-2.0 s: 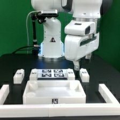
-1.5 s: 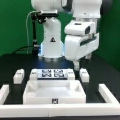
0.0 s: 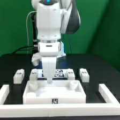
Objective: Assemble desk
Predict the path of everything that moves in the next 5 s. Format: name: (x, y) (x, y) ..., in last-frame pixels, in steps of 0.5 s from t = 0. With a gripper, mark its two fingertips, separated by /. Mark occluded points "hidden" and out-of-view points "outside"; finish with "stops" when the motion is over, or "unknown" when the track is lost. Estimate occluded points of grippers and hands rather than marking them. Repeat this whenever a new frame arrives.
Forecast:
white square tabletop: (54, 93) (54, 93) (54, 93) (60, 94) (67, 96) (74, 97) (77, 97) stops
gripper: (50, 83)/(50, 77) (54, 88)/(55, 82) (54, 87)/(55, 84) (54, 86)/(54, 85) (58, 86)/(58, 85) (73, 89)/(73, 88) (74, 89)/(74, 88) (75, 92)/(73, 86) (75, 92)/(72, 86) (80, 79)/(84, 74) (78, 78)/(88, 74)

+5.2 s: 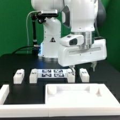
white table leg: (84, 75) (84, 75) (84, 75) (84, 75) (84, 75) (84, 75) (84, 75) (85, 75) (84, 64) (84, 64) (86, 61)
gripper: (76, 75)/(90, 72) (79, 74)/(95, 72) (83, 74)/(98, 72) (80, 77)/(95, 76) (79, 79)/(94, 78) (79, 79)/(93, 78) (83, 79)/(90, 79) (82, 78)/(89, 78) (82, 67)/(89, 65) (83, 60)/(90, 58) (83, 61)/(90, 60)

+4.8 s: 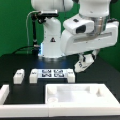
white table leg: (84, 63) (88, 57) (94, 63) (100, 69) (105, 75) (105, 77) (106, 80) (106, 81) (105, 84) stops
gripper: (84, 61)/(91, 59) (87, 50)/(94, 49) (86, 52)/(95, 52) (101, 57)/(110, 57) (103, 61)/(111, 61) (102, 67)/(110, 66) (103, 65)/(110, 65) (104, 68)/(112, 67) (103, 72)/(110, 71) (101, 72)/(112, 71) (98, 73)/(115, 71)

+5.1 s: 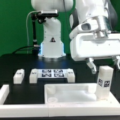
gripper: (98, 73)/(115, 71) (94, 71)/(112, 68) (99, 75)/(116, 71) (99, 77)/(113, 74) (100, 77)/(109, 75) (97, 76)/(106, 77) (100, 75)/(106, 77) (94, 74)/(109, 77) (93, 76)/(114, 76) (99, 74)/(115, 72) (102, 73)/(111, 74)

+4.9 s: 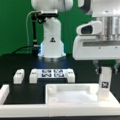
gripper: (102, 73)/(112, 73) (100, 73)/(109, 75) (102, 73)/(108, 75) (98, 71)/(115, 74) (95, 75)/(116, 74) (99, 76)/(115, 74) (100, 75)/(110, 76) (101, 75)/(107, 77) (101, 74)/(106, 77) (96, 76)/(116, 79) (95, 75)/(117, 74)

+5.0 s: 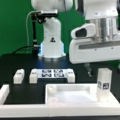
white square tabletop: (77, 97) (77, 97) (77, 97) (71, 95) (74, 95) (73, 91) (71, 88) (71, 91) (71, 94) (70, 95) (70, 95)
white table leg: (104, 86) (104, 86) (104, 86) (96, 85) (100, 85) (102, 85) (101, 85) (99, 85) (97, 85) stops
gripper: (95, 75)/(117, 74) (101, 75)/(116, 74) (101, 75)/(111, 75) (92, 73)/(98, 74) (96, 73)/(99, 75) (106, 72)/(104, 74) (106, 72)/(104, 74) (108, 58)/(107, 60) (108, 57)/(108, 59) (103, 55)/(107, 56) (99, 57)/(109, 56)

